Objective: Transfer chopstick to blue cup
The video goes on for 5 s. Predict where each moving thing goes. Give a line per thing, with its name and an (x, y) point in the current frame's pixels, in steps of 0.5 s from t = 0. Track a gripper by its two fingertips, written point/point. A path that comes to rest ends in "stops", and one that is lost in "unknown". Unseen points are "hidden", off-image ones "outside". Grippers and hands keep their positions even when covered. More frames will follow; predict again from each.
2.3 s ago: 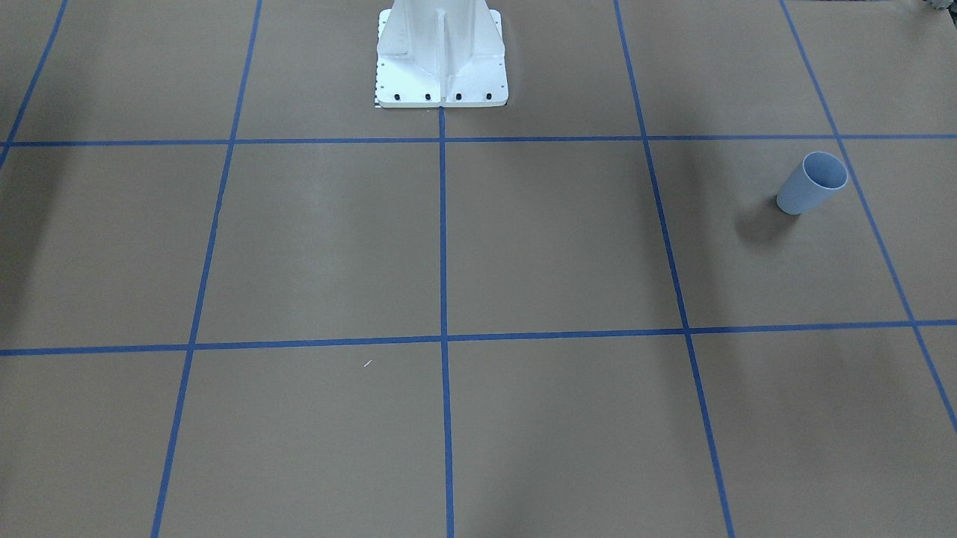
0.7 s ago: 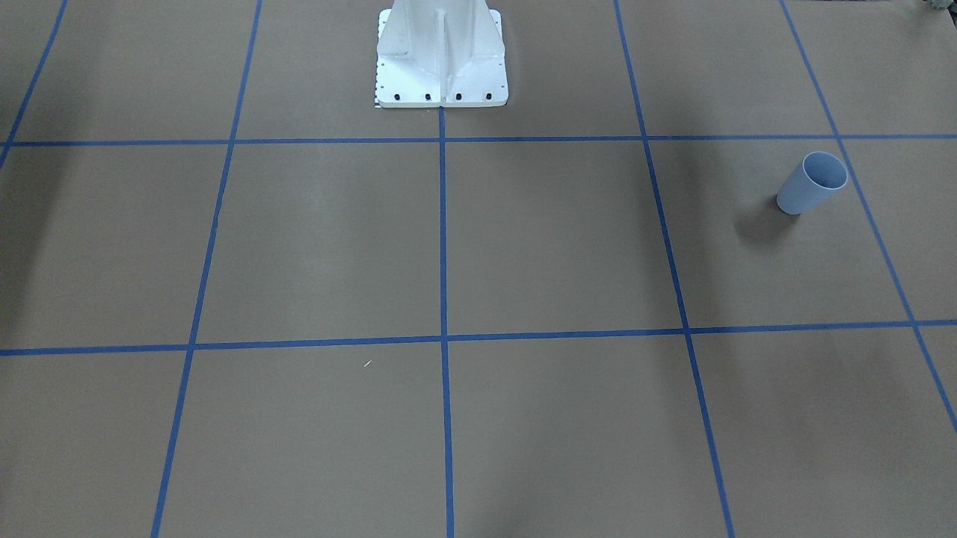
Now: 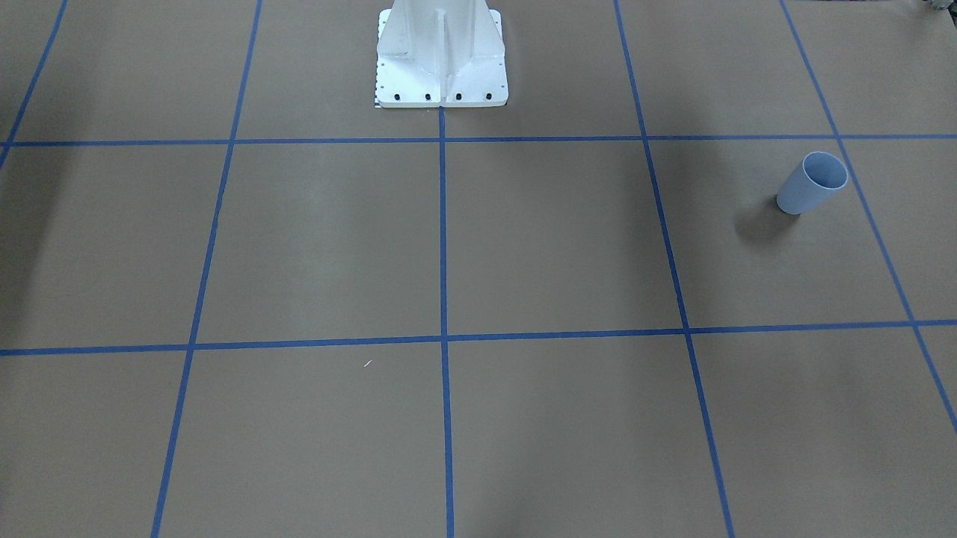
blue cup: (810, 184) (810, 184) (810, 184) (810, 184) (810, 184) (810, 184) (806, 181) (800, 177) (695, 204) (585, 233) (475, 262)
robot's left gripper: outside outside/(942, 178) (917, 165)/(871, 164) (886, 165)/(841, 163) (873, 173)/(828, 170) (860, 175)/(815, 171) (840, 181)/(821, 179) (825, 175)/(823, 175) (778, 200)/(776, 200) (600, 210)/(597, 211) (482, 253)/(479, 254)

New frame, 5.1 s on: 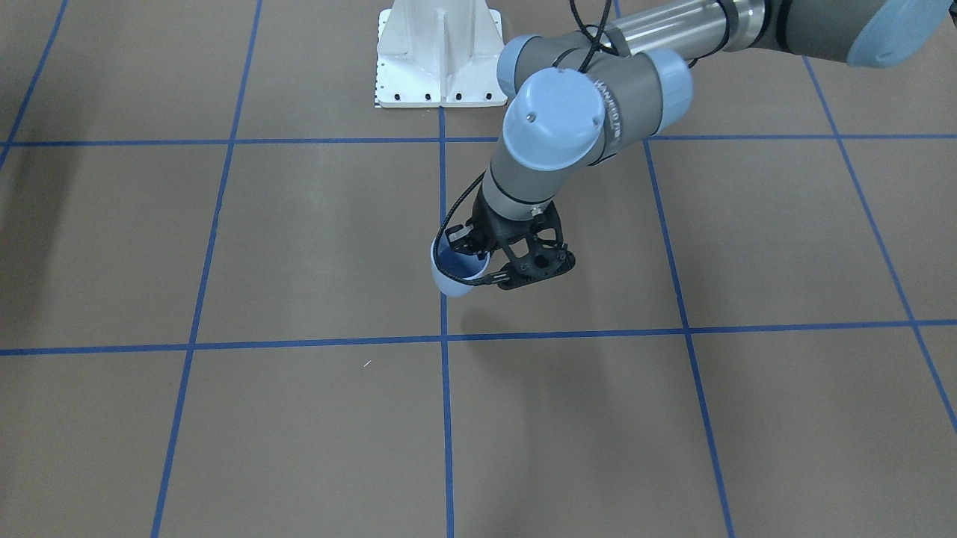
blue cup: (459, 266) (451, 267) (442, 267) stops
robot's left gripper: (474, 261)/(472, 261) (464, 269)/(462, 270) (458, 260)/(455, 261) (466, 259)/(456, 261) (493, 255)/(460, 260) (541, 238)/(481, 245) (546, 234)/(485, 241) (547, 231)/(485, 237) stops

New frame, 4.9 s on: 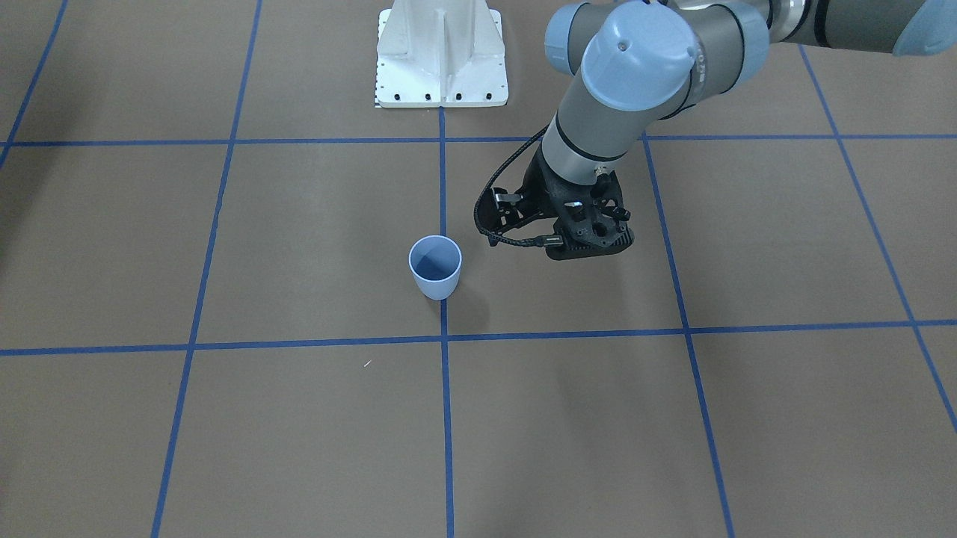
pink chopstick: hidden hidden hidden hidden hidden hidden hidden (349, 217) (415, 205) (427, 210) (430, 220)
robot's left gripper: (554, 233)/(493, 238) (553, 231)/(492, 236) (560, 233)/(500, 239) (580, 236)/(519, 241) (688, 271)/(624, 269) (847, 287)/(781, 280) (935, 283)/(869, 278) (946, 281)/(880, 273) stops
robot's right gripper: outside outside outside outside outside (27, 116)/(21, 115) (258, 141)/(252, 141) (376, 118)/(369, 118) (417, 128)/(411, 127) (419, 141)/(413, 141) (421, 159)/(415, 158)

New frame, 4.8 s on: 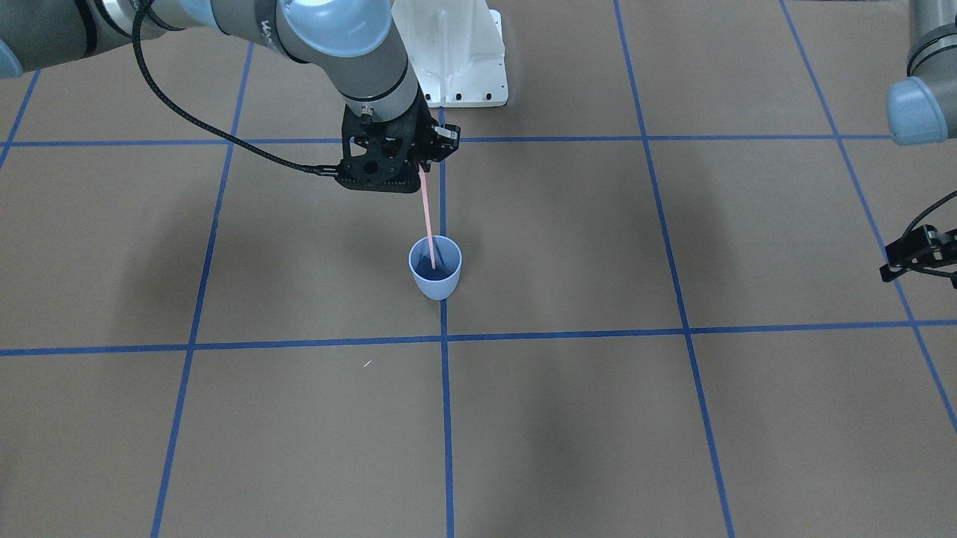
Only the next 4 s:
robot's left gripper: (950, 283)/(885, 276) (950, 283)/(885, 276) (956, 283)/(891, 276) outside/(893, 276) outside/(896, 263) outside/(920, 248) outside outside outside
robot's right gripper: (421, 150)/(416, 150) (424, 172)/(417, 172) (441, 185)/(392, 187) (328, 211)/(256, 222) (47, 232)/outside outside outside outside outside

